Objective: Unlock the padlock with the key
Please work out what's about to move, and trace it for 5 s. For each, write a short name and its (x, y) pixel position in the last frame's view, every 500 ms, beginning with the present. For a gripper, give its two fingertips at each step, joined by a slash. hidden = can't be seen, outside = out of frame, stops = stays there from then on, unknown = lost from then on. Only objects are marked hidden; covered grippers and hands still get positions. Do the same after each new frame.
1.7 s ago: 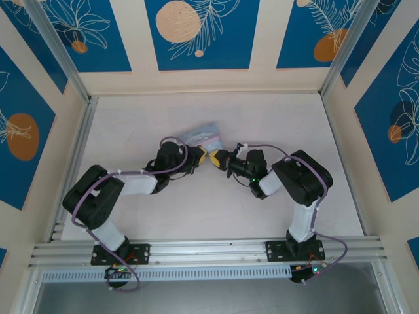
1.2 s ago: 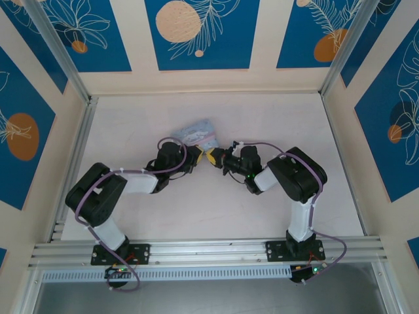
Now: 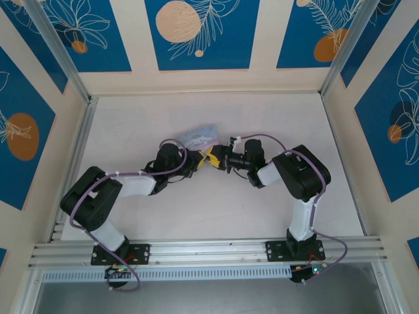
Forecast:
light blue tin box: (198, 146) (199, 147) (200, 149) (201, 150) (201, 150) (202, 150) (201, 152) (202, 156) (201, 154) (199, 152) (198, 151)
small teal padlock: (204, 156) (204, 160) (203, 163) (204, 163) (204, 163) (204, 162) (205, 165) (206, 171) (205, 170) (203, 169) (202, 168)
small silver key: (208, 158) hidden hidden hidden hidden hidden (207, 172) (208, 178) (206, 177) (204, 177) (202, 177)
robot's left gripper: (204, 159)/(205, 158) (204, 163)/(204, 162) (204, 165)/(204, 164) (205, 166)/(205, 165) (205, 165)/(205, 164) (205, 163)/(205, 162) (203, 167)/(204, 167) (201, 176)/(204, 174) (191, 175)/(204, 166) (180, 162)/(196, 151) (175, 159)/(192, 148)
robot's right gripper: (207, 151)/(207, 156) (215, 158)/(218, 166) (205, 164)/(212, 163) (210, 172)/(216, 170) (208, 170)/(214, 167) (210, 167)/(211, 167) (211, 167)/(220, 165) (210, 174)/(217, 176) (206, 171)/(213, 174) (205, 158)/(212, 160) (203, 175)/(210, 176)

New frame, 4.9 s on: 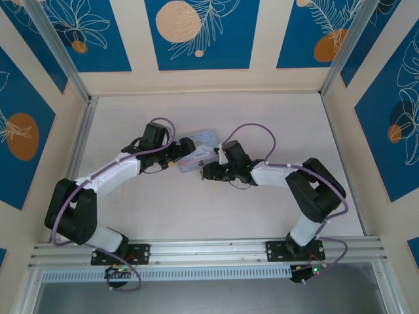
small teal padlock: (202, 168) (202, 168) (202, 168) (202, 167) (202, 167) (202, 167) (205, 166) (205, 165) (207, 161) (216, 161) (231, 164)
small silver key: (202, 177) (202, 176) (202, 176) (202, 176) (202, 176) (202, 177) (203, 177) (201, 175) (202, 169) (211, 167) (225, 168)
robot's left gripper: (176, 159)/(193, 149) (174, 158)/(190, 148) (174, 160)/(191, 149) (169, 158)/(187, 147) (161, 161)/(180, 153) (161, 162)/(181, 153) (165, 163)/(184, 154) (166, 163)/(184, 154) (168, 163)/(186, 154) stops
robot's right gripper: (204, 173)/(210, 174) (203, 176)/(210, 175) (201, 174)/(206, 173) (204, 174)/(204, 174) (204, 173)/(204, 173) (203, 172)/(203, 172) (206, 172)/(206, 172) (203, 170)/(203, 170) (205, 166)/(205, 166) (211, 155)/(211, 155) (224, 158)/(224, 158)

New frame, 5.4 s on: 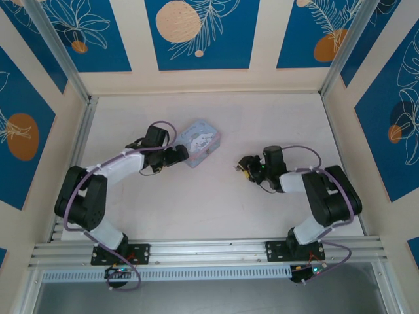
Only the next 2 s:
robot's left gripper: (166, 164)/(185, 156) (137, 147)/(161, 141) (111, 155)/(137, 154) (120, 151)/(143, 152) (126, 149)/(149, 151)
robot's right gripper: (240, 163)/(243, 169) (259, 148)/(272, 163) (273, 149)/(295, 158) (271, 151)/(294, 155) (266, 148)/(287, 148)

